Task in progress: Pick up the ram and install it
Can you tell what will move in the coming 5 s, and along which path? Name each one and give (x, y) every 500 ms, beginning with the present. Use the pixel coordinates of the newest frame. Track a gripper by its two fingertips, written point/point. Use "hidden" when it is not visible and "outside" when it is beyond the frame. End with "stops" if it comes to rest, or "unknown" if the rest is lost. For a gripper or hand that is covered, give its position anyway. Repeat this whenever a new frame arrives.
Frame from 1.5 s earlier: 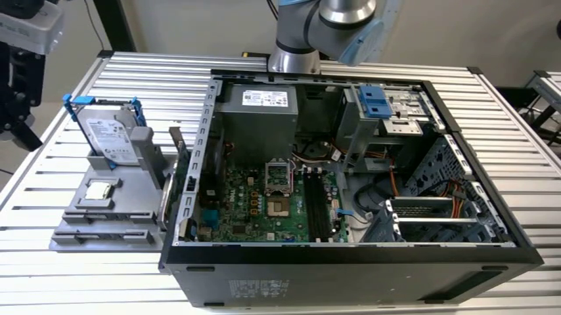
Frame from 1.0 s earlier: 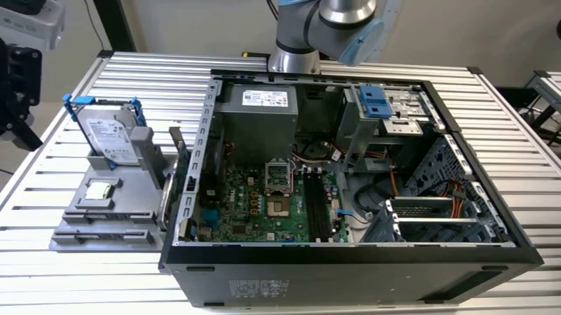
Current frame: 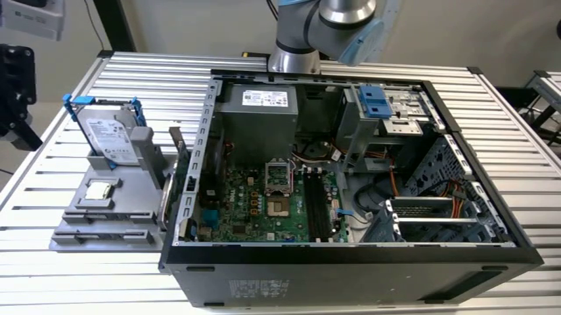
gripper: (32, 147)/(32, 147) (31, 147)/(31, 147) (31, 148)/(31, 148) (30, 148)/(30, 148) (30, 148)/(30, 148) (30, 148)/(30, 148) (38, 113)/(5, 171) (38, 113)/(5, 171) (38, 113)/(5, 171) (42, 114)/(4, 173) (45, 117)/(6, 175)

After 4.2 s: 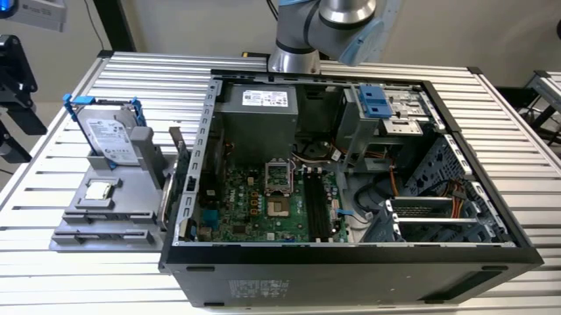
gripper: (40, 114)/(5, 172) (43, 115)/(5, 173) (46, 119)/(8, 176) (49, 122)/(11, 179) (49, 122)/(12, 180) (49, 123)/(12, 180) (51, 125)/(14, 182) (54, 129)/(18, 186) (56, 132)/(21, 189) stops

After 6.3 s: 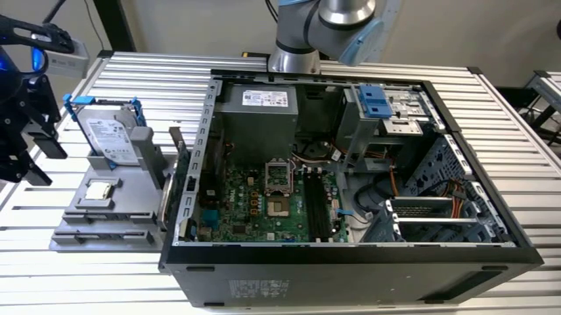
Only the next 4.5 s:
gripper: (61, 139)/(29, 196) (62, 141)/(30, 197) (63, 141)/(30, 197) (64, 143)/(32, 199) (65, 145)/(34, 200) (67, 147)/(36, 202) (69, 150)/(39, 205) (73, 154)/(44, 209) (76, 158)/(48, 213) (79, 163)/(52, 216)

